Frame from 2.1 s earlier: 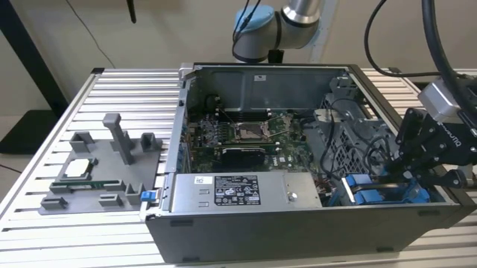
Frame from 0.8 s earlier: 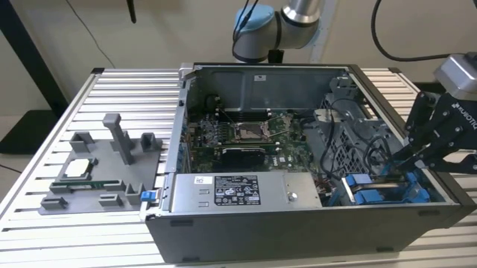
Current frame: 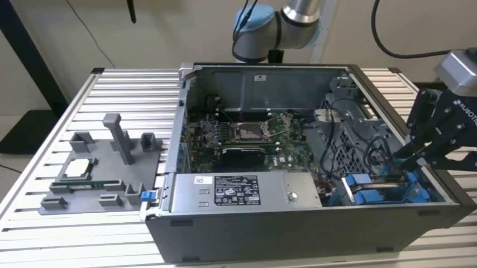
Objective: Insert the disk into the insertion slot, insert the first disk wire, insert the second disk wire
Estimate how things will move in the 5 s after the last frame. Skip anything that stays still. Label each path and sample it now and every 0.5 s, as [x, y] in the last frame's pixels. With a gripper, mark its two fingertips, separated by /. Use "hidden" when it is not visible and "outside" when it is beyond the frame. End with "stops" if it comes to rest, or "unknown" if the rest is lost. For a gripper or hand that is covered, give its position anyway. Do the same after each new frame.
gripper: [398, 132]/[427, 181] [400, 130]/[430, 178] [407, 130]/[439, 178] [414, 130]/[447, 178] [413, 131]/[446, 179] [413, 132]/[446, 180] [412, 133]/[445, 181] [412, 134]/[444, 182] [421, 161]/[421, 161] stops

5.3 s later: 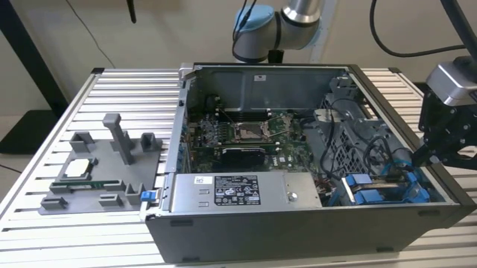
gripper: [421, 159]/[421, 159] [419, 155]/[419, 155] [416, 148]/[416, 148] [411, 142]/[411, 142] [405, 140]/[405, 140] [398, 140]/[398, 140] [395, 142]/[395, 142] [395, 145]/[395, 145] [394, 147]/[394, 147] [393, 149]/[393, 149] [393, 152]/[393, 152]

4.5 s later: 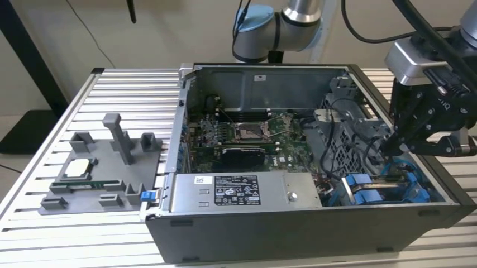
gripper: [393, 149]/[393, 149] [393, 152]/[393, 152] [391, 157]/[391, 157] [388, 161]/[388, 161] [387, 164]/[387, 164] [389, 164]/[389, 164] stops

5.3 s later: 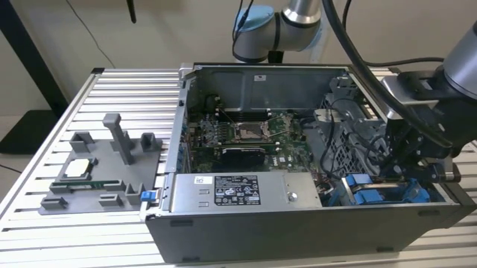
gripper: [389, 168]/[389, 168] [389, 169]/[389, 169] [389, 170]/[389, 170] [389, 170]/[389, 170] [389, 170]/[389, 170] [389, 170]/[389, 170] [389, 170]/[389, 170] [389, 171]/[389, 171] [388, 172]/[388, 172] [385, 166]/[391, 180] [381, 145]/[404, 193]

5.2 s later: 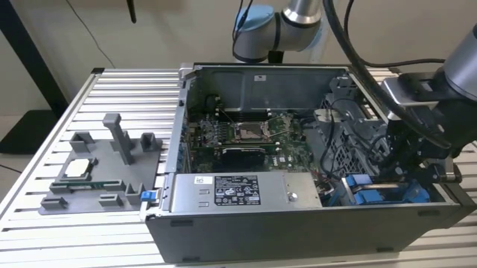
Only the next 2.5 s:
gripper: [383, 142]/[407, 190] [389, 133]/[414, 181] [394, 125]/[421, 174] [395, 120]/[423, 170] stops

